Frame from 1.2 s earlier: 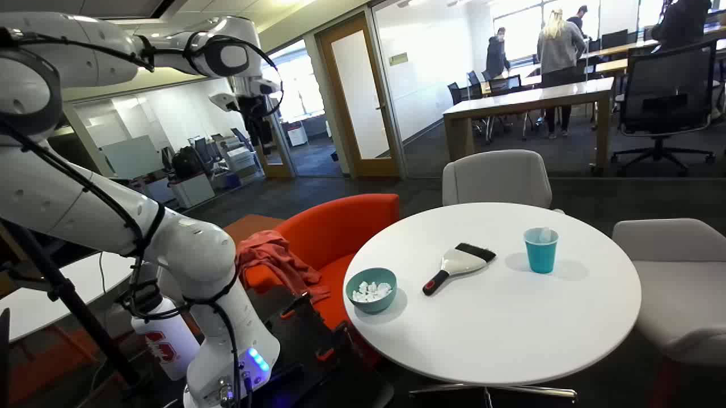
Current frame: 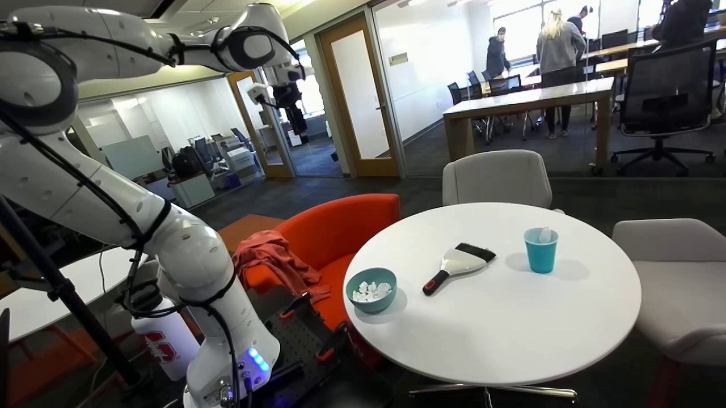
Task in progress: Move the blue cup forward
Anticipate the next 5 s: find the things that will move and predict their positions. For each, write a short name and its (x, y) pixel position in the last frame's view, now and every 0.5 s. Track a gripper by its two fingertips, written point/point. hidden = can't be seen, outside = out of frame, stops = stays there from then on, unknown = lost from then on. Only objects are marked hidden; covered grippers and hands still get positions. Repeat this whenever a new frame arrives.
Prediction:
gripper: (305, 142)/(298, 134) (362, 147)/(359, 139) (412, 154)/(410, 145) (445, 161)/(445, 151) (445, 161)/(445, 151) (477, 181)/(477, 171) (507, 210)/(510, 197) (513, 216)/(518, 204) (533, 227)/(534, 211) (537, 245)/(533, 227) (535, 253)/(531, 235)

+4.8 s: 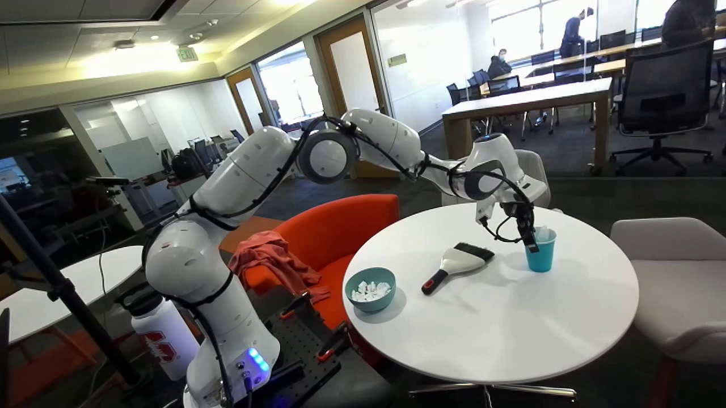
blue plastic cup: (541, 249) (541, 249) (539, 250) (540, 252) (541, 254) (534, 256) (517, 265) (497, 273) (459, 287) (437, 290) (439, 296)
gripper: (536, 250)/(532, 232) (534, 259)/(530, 240) (535, 260)/(533, 247) (539, 255)/(538, 252) (546, 249)/(545, 248) (535, 251)/(535, 250) (520, 260)/(520, 259) (494, 274)/(495, 273) (448, 294)/(449, 293) (427, 294)/(428, 293) (430, 301)/(431, 300)

